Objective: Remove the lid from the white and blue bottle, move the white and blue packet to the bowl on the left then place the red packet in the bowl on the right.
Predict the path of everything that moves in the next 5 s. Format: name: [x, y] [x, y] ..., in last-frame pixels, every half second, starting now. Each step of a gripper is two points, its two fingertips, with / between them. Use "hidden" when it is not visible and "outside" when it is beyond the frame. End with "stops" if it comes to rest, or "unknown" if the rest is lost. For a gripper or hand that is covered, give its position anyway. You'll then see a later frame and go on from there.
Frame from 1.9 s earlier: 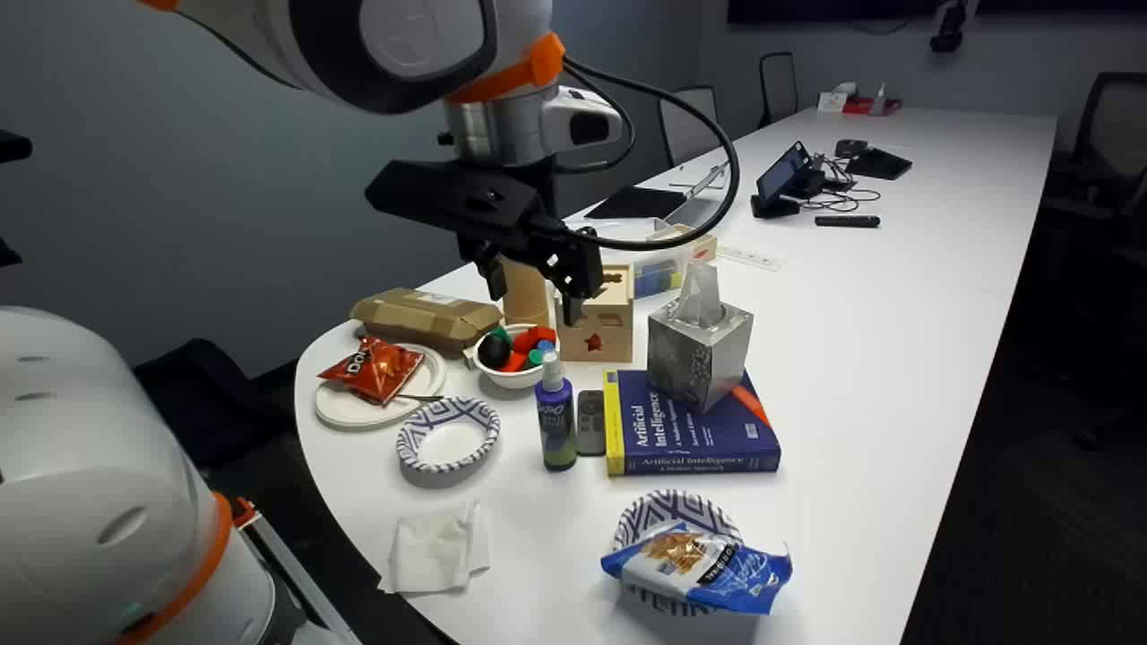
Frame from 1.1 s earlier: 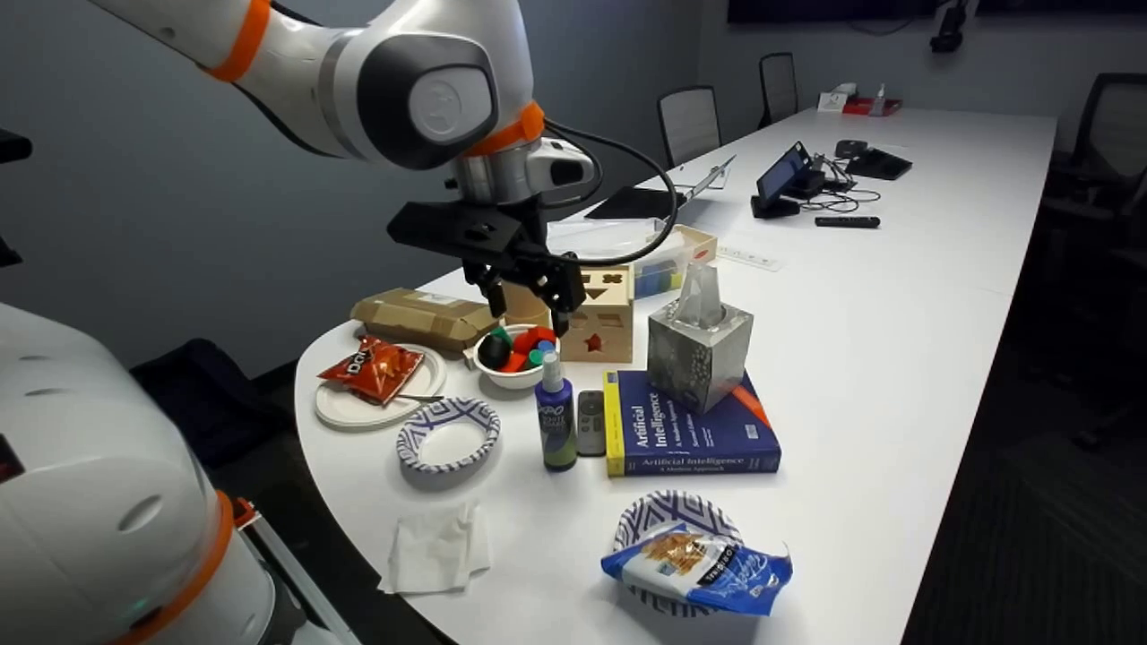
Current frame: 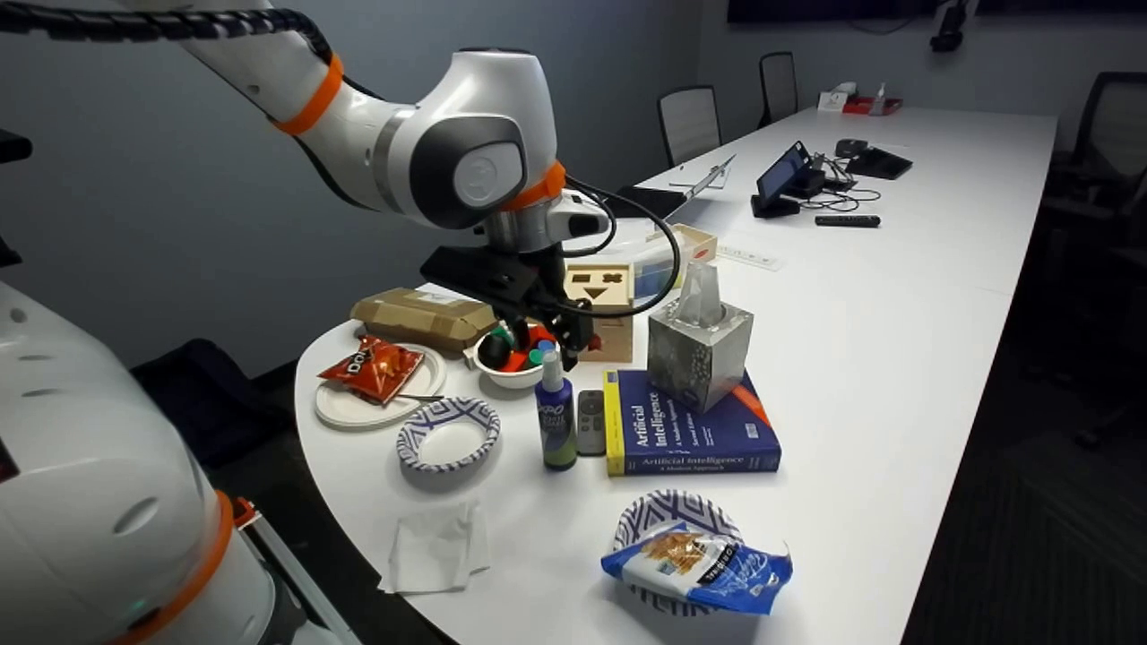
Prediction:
clear bottle lid: [552, 367] [549, 366] [551, 357] [564, 342] [585, 325] [616, 404] [596, 448] [597, 469] stops
gripper: [569, 366]/[526, 349] [556, 364]/[541, 358] [556, 362]/[542, 356] [565, 336]/[551, 331] [590, 317]/[575, 312] [618, 409]/[605, 398] [603, 451]/[592, 438] [595, 477]/[583, 463] [626, 482]/[592, 442] [662, 474]/[621, 429] [765, 496]/[717, 443]

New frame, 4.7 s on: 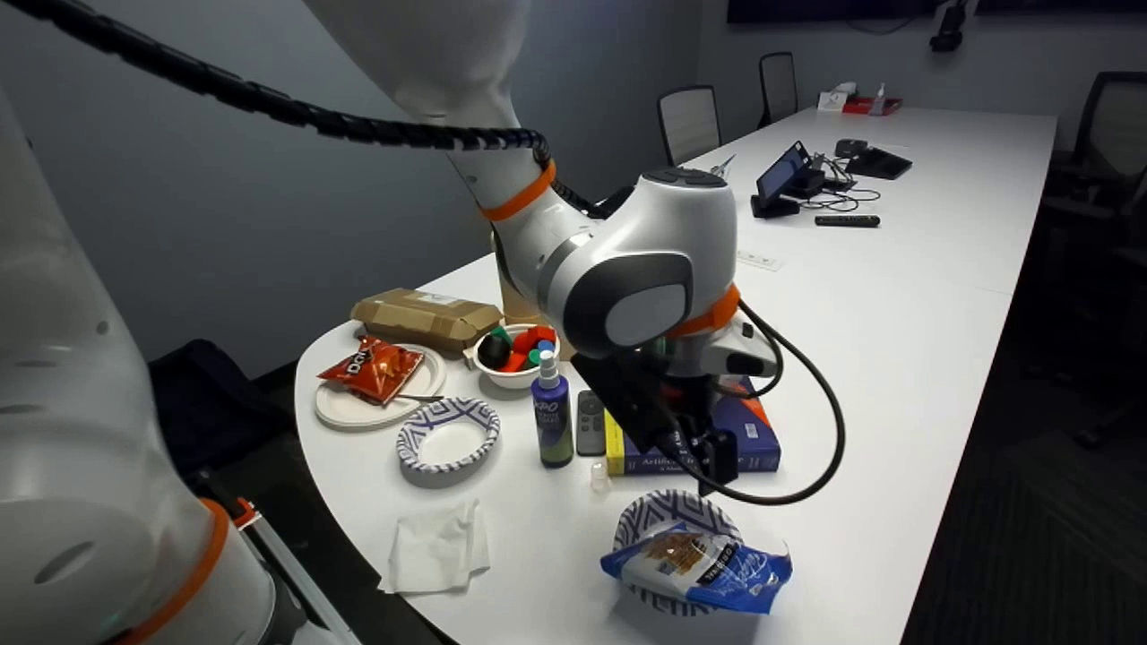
white and blue packet: [697, 568] [697, 568] [697, 568] [697, 568] [703, 569] [713, 570] [722, 549] [680, 477] [558, 408] [485, 385] [461, 381]
blue patterned paper bowl: [679, 552] [679, 552] [679, 552] [679, 552] [684, 554] [693, 557] [703, 557] stops
gripper: [706, 489]/[662, 440] [792, 506]/[743, 447] [788, 591]/[749, 510] [746, 630]/[728, 539] [729, 628]/[722, 571] [727, 612]/[727, 609] [743, 571]/[743, 570] [715, 465]/[714, 464] [581, 367]/[581, 367] [488, 351]/[487, 351] [442, 334]/[441, 333]

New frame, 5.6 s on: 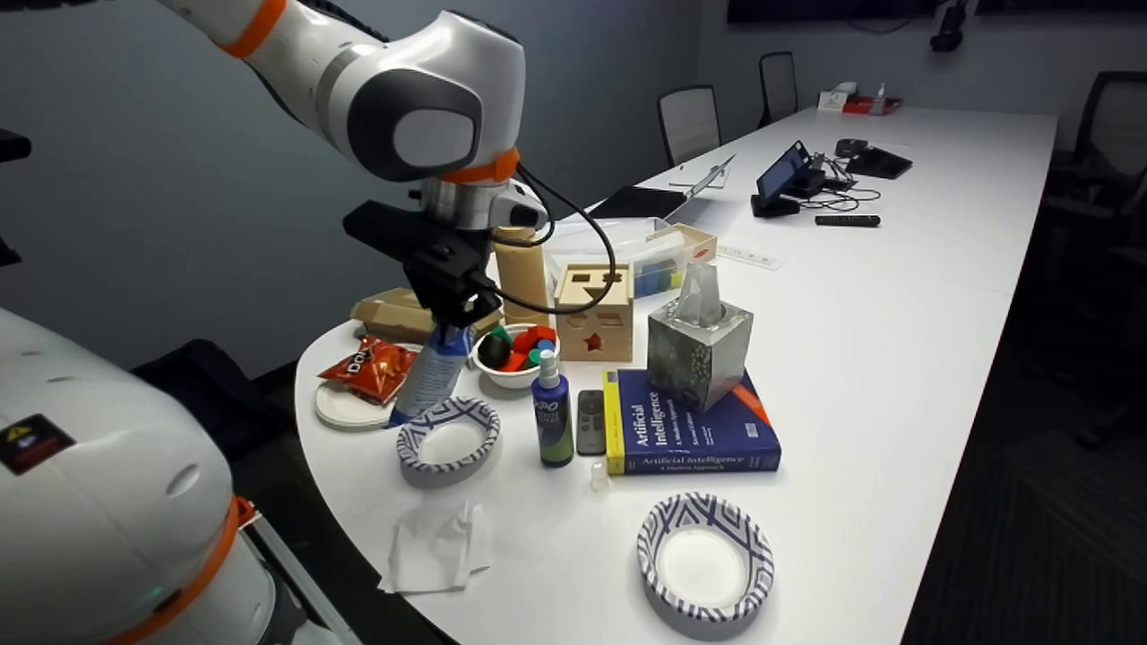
white and blue packet: [432, 376] [445, 394] [459, 412] [461, 412] [469, 421] stops
gripper: [446, 343]/[446, 342] [444, 367]/[444, 367] [465, 368]/[457, 365] [471, 360]/[432, 345] [459, 335]/[403, 331] [445, 321]/[391, 326] [436, 329]/[382, 333] [406, 329]/[352, 334] [383, 328]/[331, 334] [401, 342]/[352, 347] [401, 359]/[353, 363]

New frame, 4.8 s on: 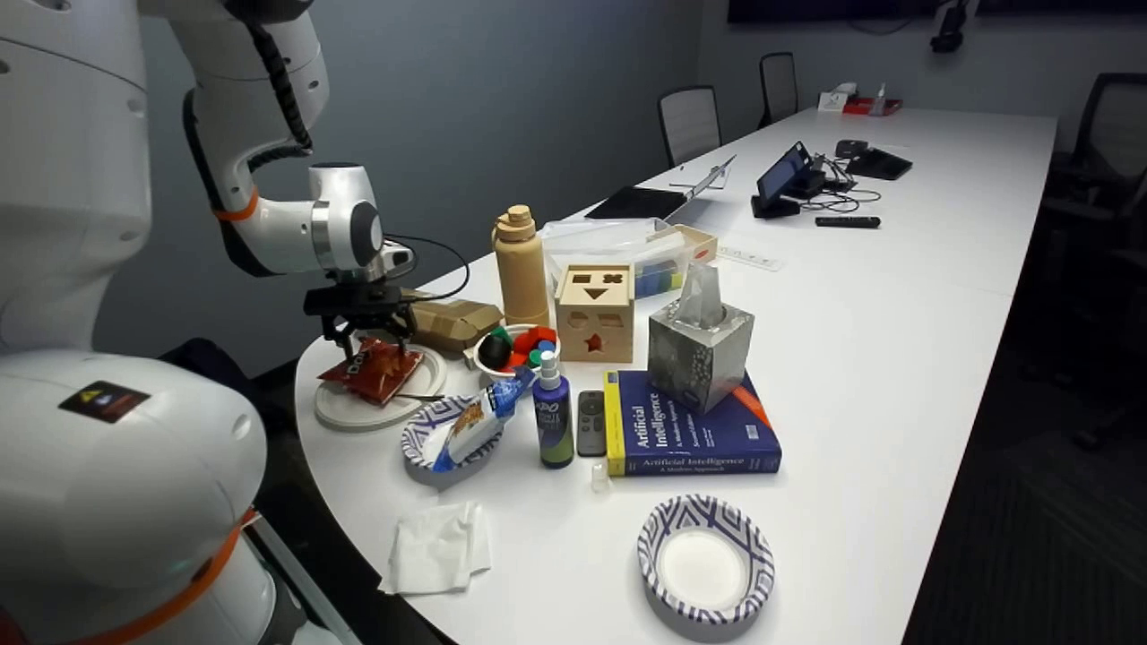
red Doritos packet: [373, 369] [373, 369] [362, 352] [356, 307] [420, 267] [511, 267] [567, 298] [603, 333] [620, 348] [669, 404] [698, 468]
gripper: [402, 352]/[353, 356] [396, 363]/[362, 365] [375, 346]/[363, 346] [360, 302]/[357, 302] [427, 254]/[425, 254] [522, 260]/[521, 260] [576, 289]/[574, 290] [596, 319]/[595, 319] [624, 336]/[623, 336] [679, 390]/[679, 389] [717, 456]/[717, 455]

